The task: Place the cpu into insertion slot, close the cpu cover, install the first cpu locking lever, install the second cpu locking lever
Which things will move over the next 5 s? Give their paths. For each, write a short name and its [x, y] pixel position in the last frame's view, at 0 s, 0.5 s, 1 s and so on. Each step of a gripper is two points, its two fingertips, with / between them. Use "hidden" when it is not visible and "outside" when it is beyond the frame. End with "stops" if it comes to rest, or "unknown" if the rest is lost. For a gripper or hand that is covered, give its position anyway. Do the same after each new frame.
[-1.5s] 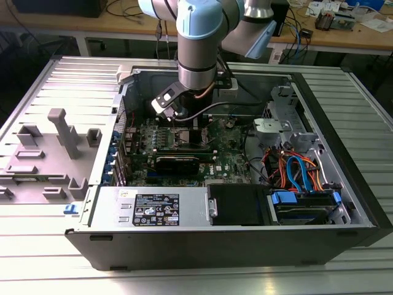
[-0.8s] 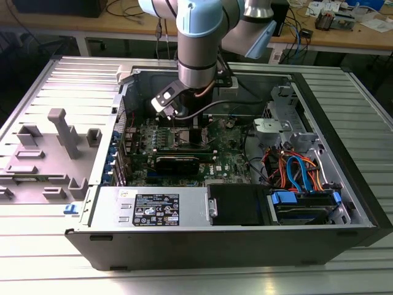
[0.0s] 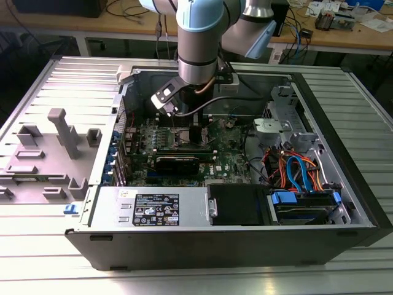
gripper: [194, 143]/[194, 129] [191, 136]/[191, 134] [191, 135]/[191, 135] stops

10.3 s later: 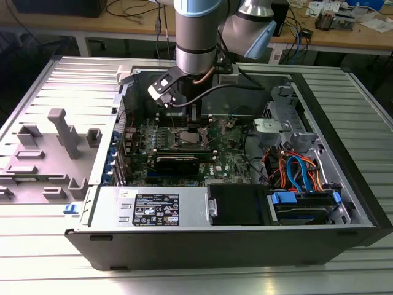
gripper: [192, 131]/[192, 131] [192, 131]/[192, 131] [192, 131]/[192, 131] [193, 131]/[193, 131] [193, 131]/[193, 131] [193, 131]/[193, 131] [193, 130]/[193, 130] [193, 130]/[193, 130] [196, 130]/[196, 130] [198, 128]/[198, 128] [199, 124]/[199, 124]

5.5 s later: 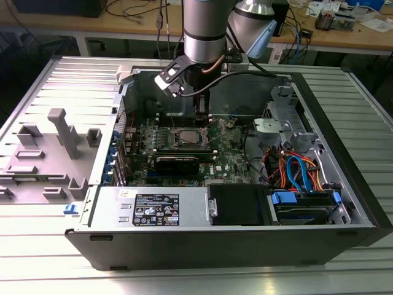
gripper: [199, 124]/[199, 124] [199, 124]/[199, 124] [199, 124]/[199, 124] [200, 124]/[200, 124] [200, 124]/[200, 124] [200, 124]/[200, 124] [200, 124]/[200, 124] [201, 125]/[201, 124] [201, 125]/[201, 124] [205, 124]/[205, 124] [207, 123]/[207, 123]

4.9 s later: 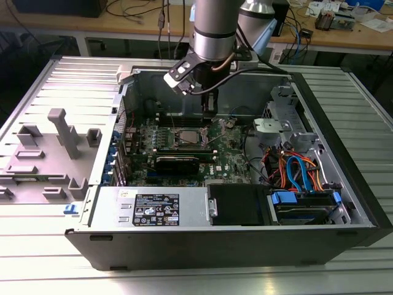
gripper: [206, 123]/[206, 123] [215, 123]/[215, 123] [224, 123]/[224, 123] [226, 123]/[226, 123] [226, 123]/[226, 123] [226, 123]/[226, 123] [226, 123]/[226, 123] [227, 123]/[227, 123] [233, 124]/[232, 124] [232, 125]/[232, 125] [232, 128]/[232, 128]

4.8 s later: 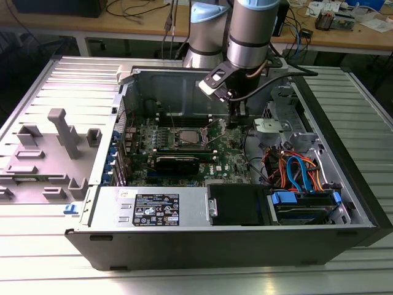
gripper: [232, 127]/[232, 127] [231, 128]/[231, 128] [229, 128]/[229, 128] [228, 128]/[228, 128] [228, 127]/[228, 127] [228, 124]/[228, 124] [225, 124]/[225, 124] [220, 123]/[220, 123] stops

